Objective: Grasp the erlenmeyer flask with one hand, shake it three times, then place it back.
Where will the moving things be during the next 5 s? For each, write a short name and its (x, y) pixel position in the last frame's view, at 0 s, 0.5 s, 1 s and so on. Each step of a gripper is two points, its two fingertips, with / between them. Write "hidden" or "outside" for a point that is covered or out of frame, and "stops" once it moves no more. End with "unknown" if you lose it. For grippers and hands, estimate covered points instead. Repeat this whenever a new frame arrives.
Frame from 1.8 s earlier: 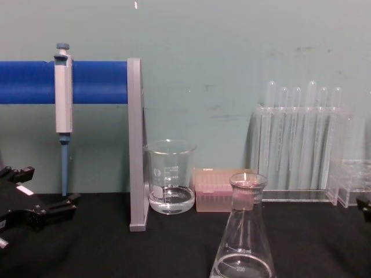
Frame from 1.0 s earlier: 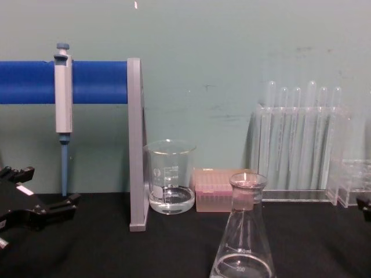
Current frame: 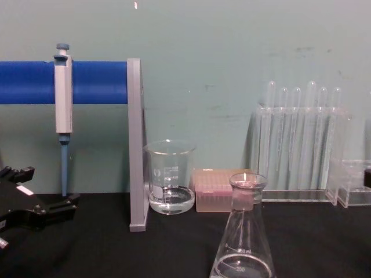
robot's right gripper: (368, 176)/outside (324, 185)/(351, 159) (286, 194)/(310, 167) (266, 201)/(289, 175) (248, 207)/(270, 184) (233, 211)/(255, 187) (226, 211)/(248, 187) (226, 211)/(249, 187) (226, 211)/(249, 187) (227, 209)/(247, 188) (232, 204)/(242, 193)

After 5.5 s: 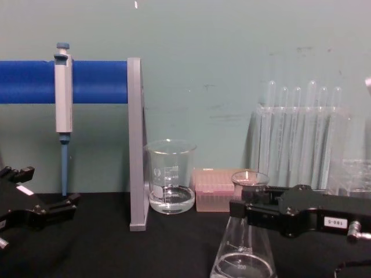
glass erlenmeyer flask: (245, 237) (255, 207) (287, 156) (313, 140) (286, 145) (245, 153) (202, 165) (232, 154) (310, 144) (340, 139) (281, 145)
robot's right gripper: (232, 204)/(242, 193) (242, 172)/(254, 164) (278, 111)/(294, 107) (309, 101)/(329, 97) (295, 107)/(314, 102) (227, 114)/(243, 106) (188, 123)/(203, 113) (221, 113)/(236, 105) (322, 102)/(340, 98) (344, 102)/(362, 98) (263, 103)/(279, 97)

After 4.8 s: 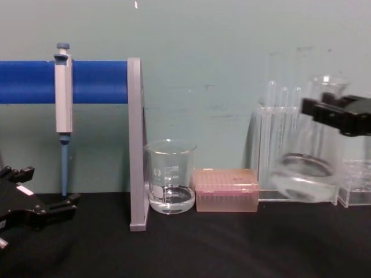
glass erlenmeyer flask: (314, 141) (231, 151) (280, 147) (329, 143) (362, 140) (315, 143) (267, 149) (254, 154) (255, 164) (257, 188) (256, 215)
robot's right gripper: (304, 103)/(320, 98) (220, 109)/(235, 101) (216, 107)/(231, 99) (316, 99)/(332, 93) (361, 103)/outside (305, 102)/(321, 97) (252, 109)/(267, 104) (245, 112)/(260, 106) (245, 120)/(259, 113) (249, 151)/(263, 143) (243, 176)/(256, 166)

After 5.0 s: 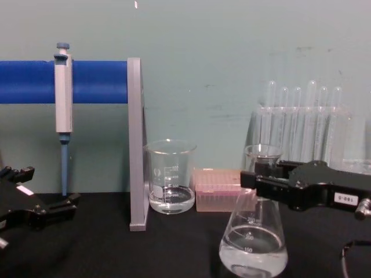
glass erlenmeyer flask: (256, 215) (250, 226) (247, 230) (245, 234) stops
robot's right gripper: (243, 176)/(256, 166) (237, 187)/(249, 177) (232, 193)/(244, 183) (230, 198)/(242, 188) (230, 201)/(241, 191) (230, 202)/(242, 192) (230, 203)/(242, 193) (225, 210)/(248, 189) (224, 210)/(249, 187) (228, 212)/(252, 189) (262, 233)/(284, 206)

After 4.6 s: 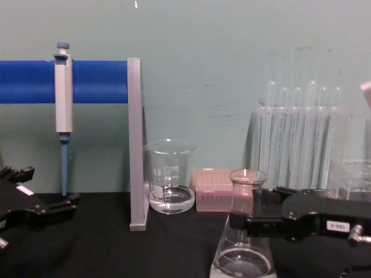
robot's right gripper: (231, 216)/(255, 192) (270, 235)/(292, 208) (302, 177)/(337, 159) (319, 151)/(362, 142) (329, 191)/outside stops

